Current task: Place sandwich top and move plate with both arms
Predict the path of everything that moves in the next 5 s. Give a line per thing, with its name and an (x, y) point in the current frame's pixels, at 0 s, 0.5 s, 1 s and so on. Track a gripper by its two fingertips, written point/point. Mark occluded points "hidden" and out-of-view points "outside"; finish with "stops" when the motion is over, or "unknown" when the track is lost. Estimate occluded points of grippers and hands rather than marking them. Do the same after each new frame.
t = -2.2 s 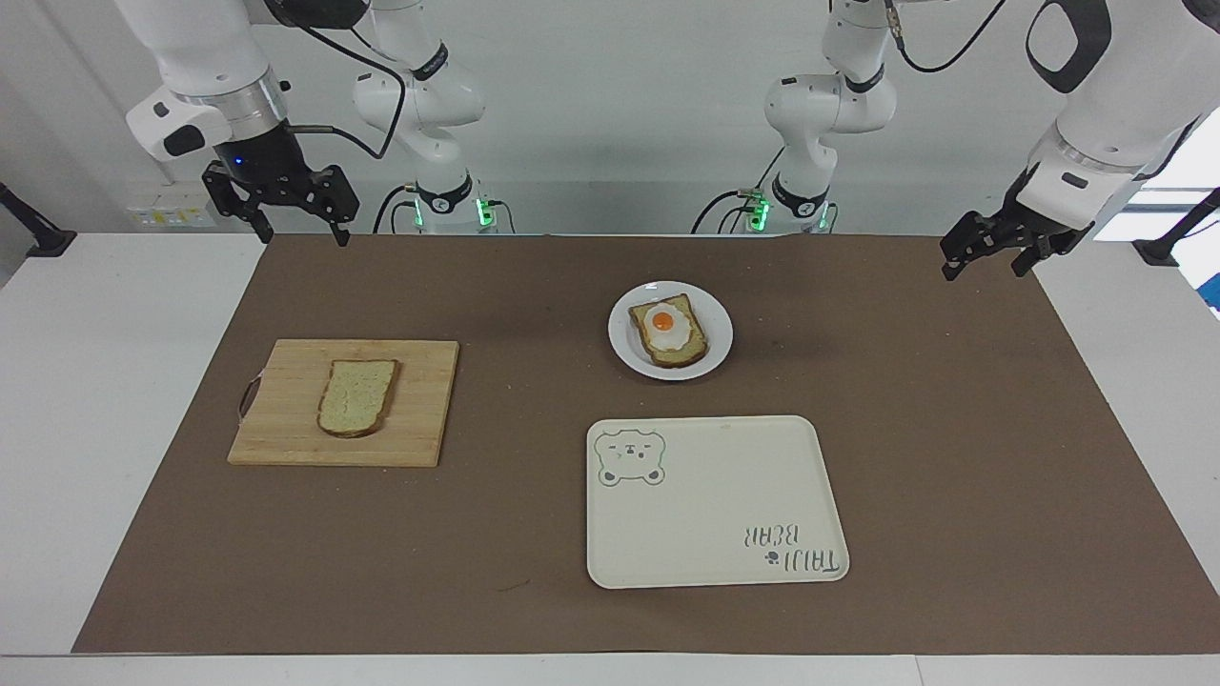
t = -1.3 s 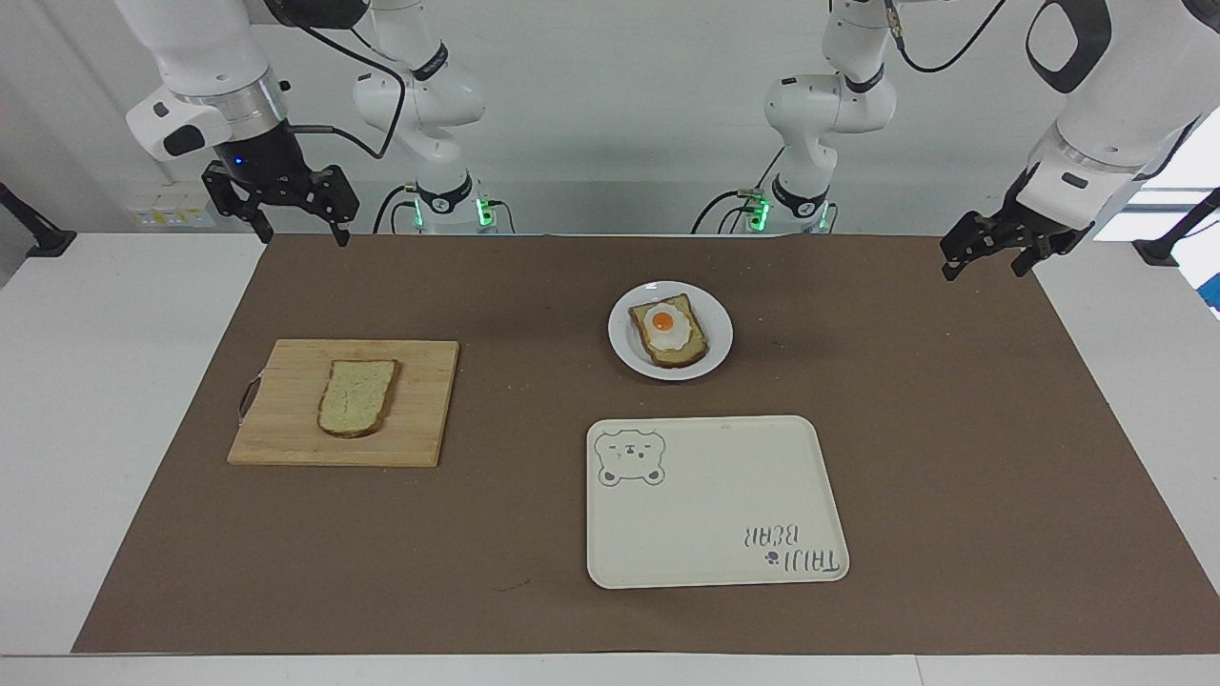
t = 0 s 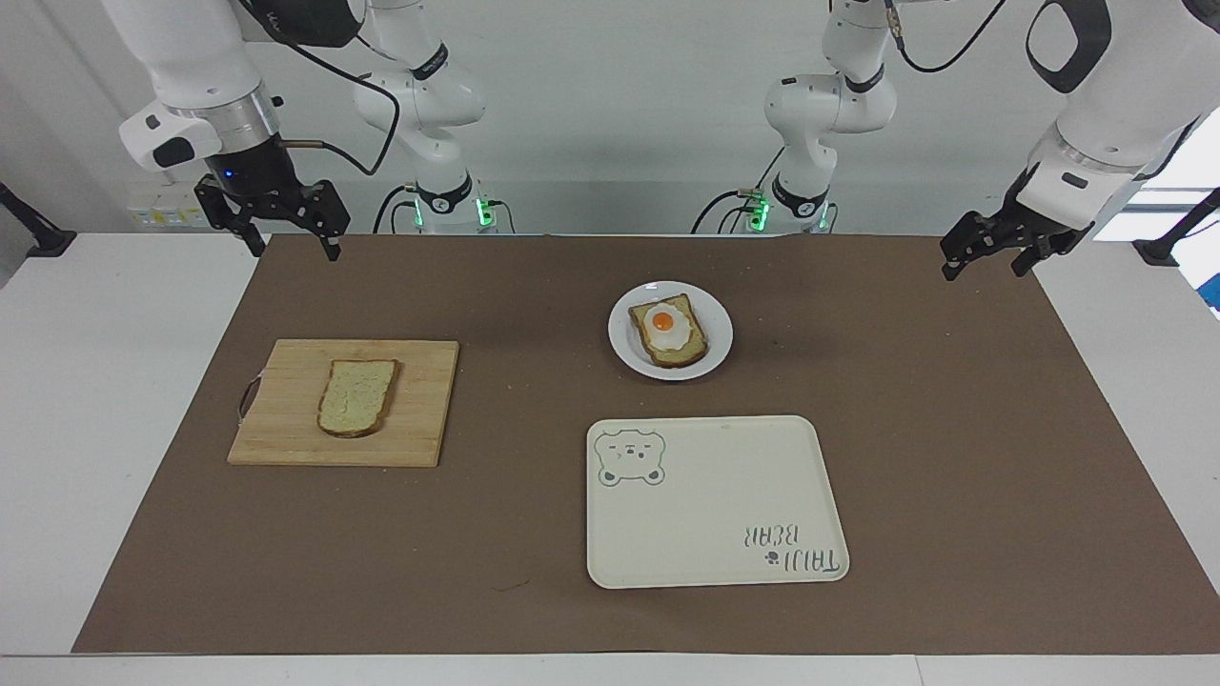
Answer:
robot's right gripper: (262, 252)/(332, 256) (271, 293)/(336, 299) (273, 345)/(334, 349) (298, 373)/(353, 375) (310, 387)/(360, 387) (309, 391)/(358, 389) (324, 394)/(361, 392) (330, 394)/(356, 393) (336, 394)/(341, 394) (336, 391)/(342, 391) (334, 370)/(340, 370)

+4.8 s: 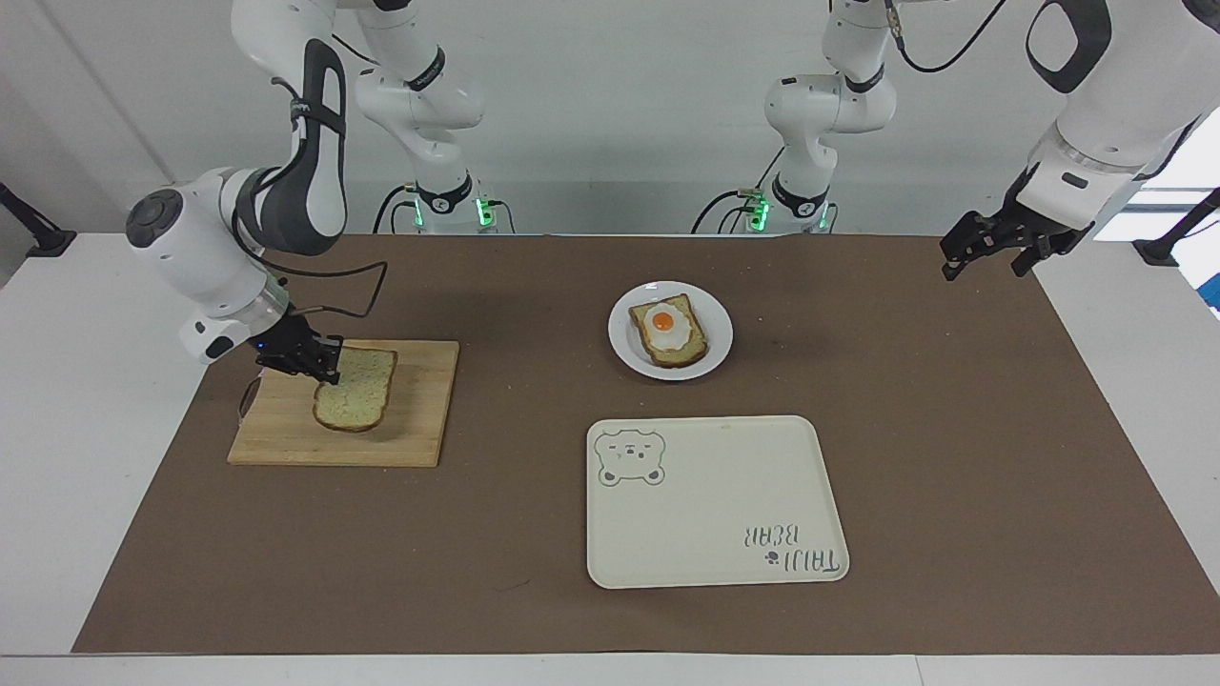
plain bread slice: (355, 389) (409, 371) (512, 356) (602, 335) (670, 317) (688, 326) (688, 328) stops
robot's right gripper: (329, 381)/(334, 380) (378, 364)/(384, 363) (480, 351)/(486, 350) (584, 325)/(590, 324) (644, 313)/(649, 311) (661, 325)/(666, 323) (660, 328)/(665, 326) (634, 345)/(662, 336) (556, 350)/(608, 337) (457, 344)/(515, 339) (390, 318)/(455, 315)

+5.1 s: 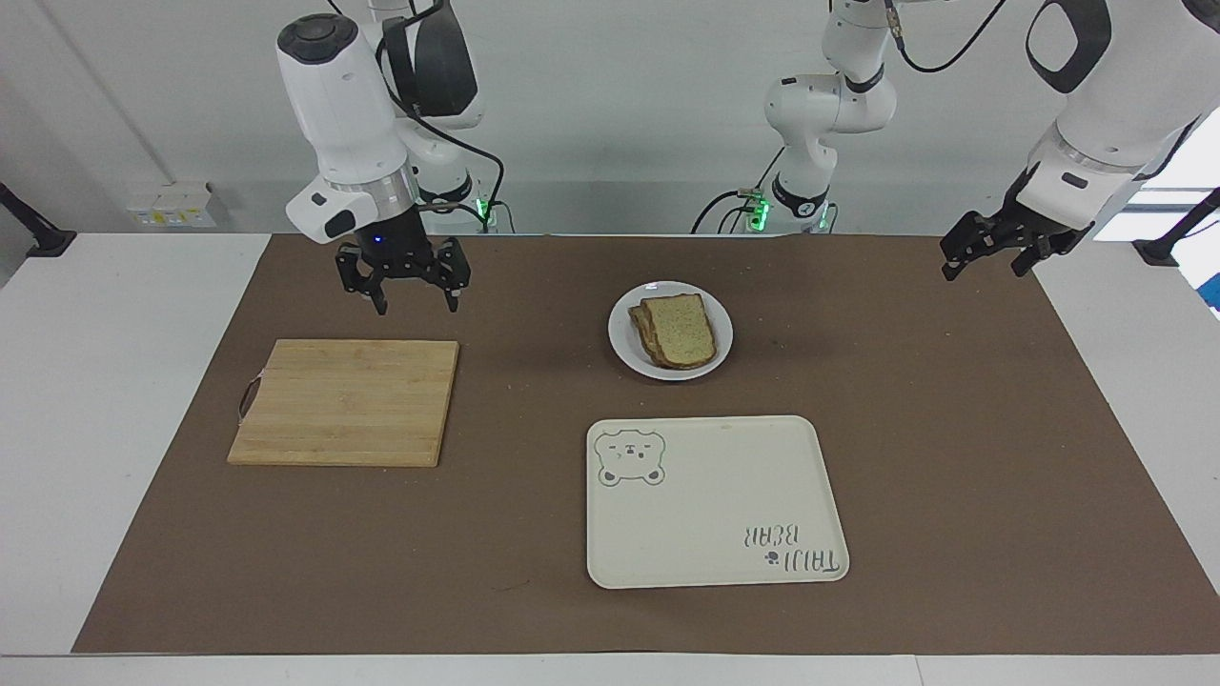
plain bread slice: (679, 330) (679, 330) (679, 330) (679, 330) (679, 330) (679, 330) (680, 329) (685, 322) (680, 325) (688, 338) (710, 374)
white round plate: (671, 330) (671, 330) (671, 330) (671, 330) (671, 330) (671, 330) (671, 330) (671, 330) (668, 330) (678, 340) (699, 376)
toast with fried egg: (669, 330) (669, 330) (669, 330) (669, 330) (669, 330) (669, 330) (669, 330) (669, 330) (666, 330) (676, 340) (697, 377)
robot's left gripper: (952, 274)/(1016, 270) (947, 266)/(1010, 262) (888, 247)/(941, 251) (826, 278)/(871, 287) (779, 310)/(815, 319) (738, 312)/(768, 326) (705, 309)/(735, 327) (707, 321)/(721, 330) (710, 324)/(713, 326) (725, 332)/(727, 334) (751, 366)/(753, 368)
robot's right gripper: (385, 309)/(450, 307) (294, 267)/(362, 272) (224, 257)/(290, 267) (209, 247)/(272, 258) (185, 227)/(246, 242) (169, 219)/(231, 237) (174, 222)/(236, 240) (204, 225)/(268, 239) (207, 219)/(268, 233) (215, 219)/(279, 231) (247, 221)/(315, 227)

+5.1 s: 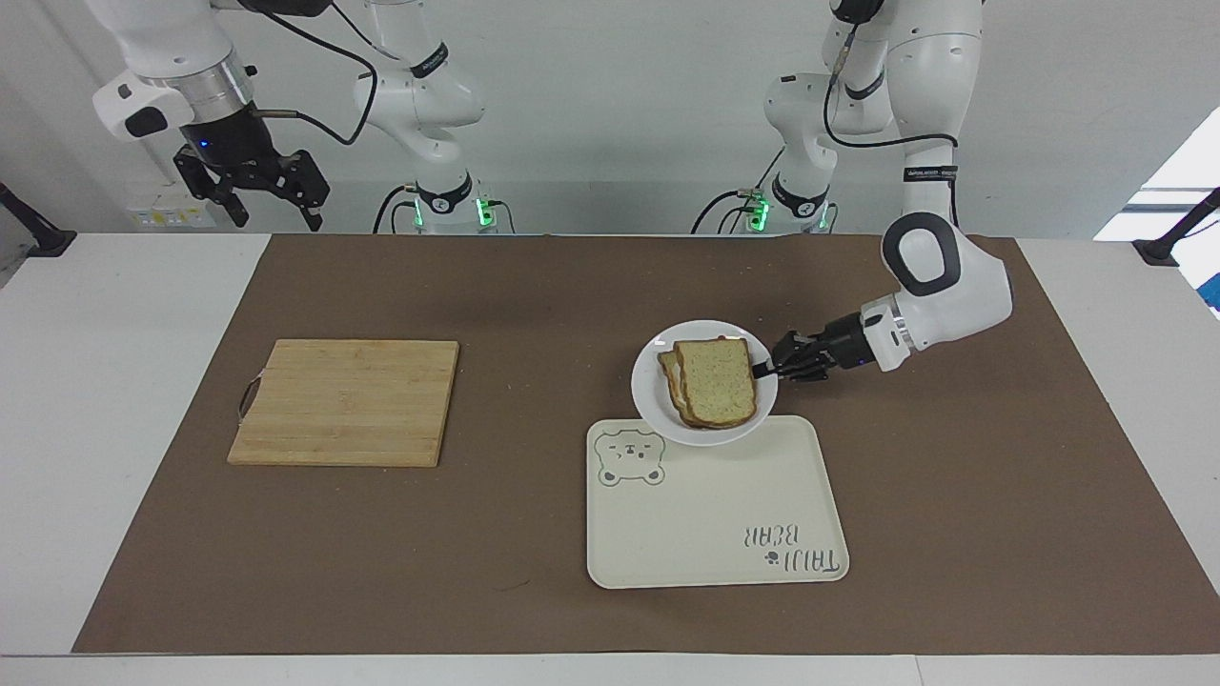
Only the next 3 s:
plain bread slice: (715, 381) (728, 430) (736, 473) stops
white round plate: (703, 383) (716, 431) (722, 471) stops
toast with fried egg: (701, 385) (713, 434) (721, 473) stops
robot's left gripper: (758, 375)/(760, 377) (774, 438)/(776, 439) (777, 466)/(786, 470) (800, 458)/(827, 470) (863, 409)/(909, 414) (939, 346)/(1000, 342) (941, 299)/(1003, 295)

